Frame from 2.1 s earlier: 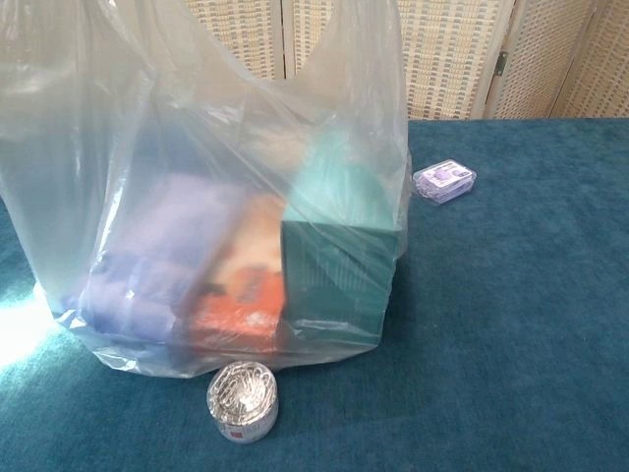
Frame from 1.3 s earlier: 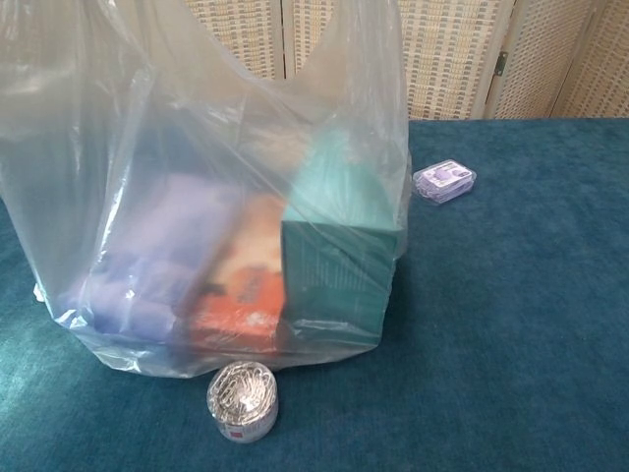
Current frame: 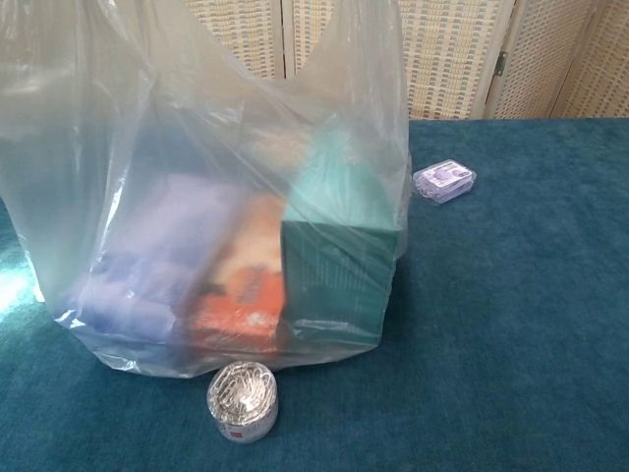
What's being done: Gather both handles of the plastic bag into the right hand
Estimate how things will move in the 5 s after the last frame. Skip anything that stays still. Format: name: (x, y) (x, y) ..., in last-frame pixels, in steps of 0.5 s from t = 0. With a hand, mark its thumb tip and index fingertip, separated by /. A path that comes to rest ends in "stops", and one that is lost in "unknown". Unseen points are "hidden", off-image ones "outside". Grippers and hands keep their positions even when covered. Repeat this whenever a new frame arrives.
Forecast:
translucent plastic bag: (208, 185) (208, 185) (208, 185) (210, 185) (211, 182) (213, 180) (210, 181) (205, 184) (205, 183) (198, 183) (190, 179)
teal box: (339, 234) (339, 234) (339, 234) (339, 234) (338, 234) (338, 234) (337, 235) (338, 235) (337, 235) (331, 237) (312, 242)
orange box: (246, 275) (246, 275) (246, 275) (246, 275) (246, 275) (246, 275) (246, 275) (246, 275) (245, 275) (240, 276) (227, 278)
lavender box: (155, 264) (155, 264) (155, 264) (155, 264) (155, 264) (155, 264) (155, 264) (155, 264) (155, 264) (151, 263) (138, 259)
black five-fingered robot hand: outside outside outside outside (593, 235)/(503, 74) (524, 201)/(442, 42) (421, 146)/(355, 10) (333, 105)/(292, 16) (284, 101)/(263, 47) (255, 66)/(217, 31) (285, 0)/(239, 0)

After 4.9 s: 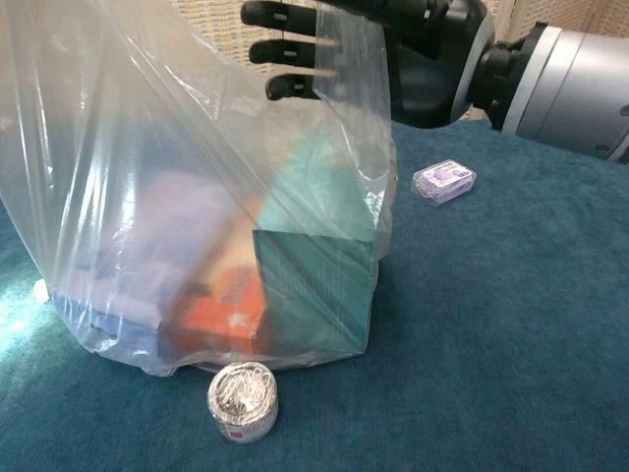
translucent plastic bag: (193, 180) (183, 179) (179, 181) (182, 184) (190, 186) (225, 197) (235, 203) (233, 212) (232, 216) (232, 209) (228, 201)
teal box: (316, 241) (296, 248) (282, 257) (285, 261) (291, 260) (305, 267) (309, 272) (315, 276) (319, 280) (319, 278) (313, 269)
orange box: (231, 277) (211, 282) (194, 290) (195, 294) (201, 296) (210, 296) stops
lavender box: (143, 261) (125, 254) (113, 250) (113, 251) (122, 254) (143, 247) (150, 244) (151, 246) stops
black five-fingered robot hand: (280, 0)/(236, 0) (270, 0)/(218, 0) (209, 0)/(151, 0) (201, 0)/(147, 0) (191, 0)/(143, 0) (186, 0)/(139, 0) (175, 0)/(128, 0) (168, 6)/(118, 15) (166, 20)/(138, 6) (178, 9)/(165, 0) (175, 0)/(166, 0)

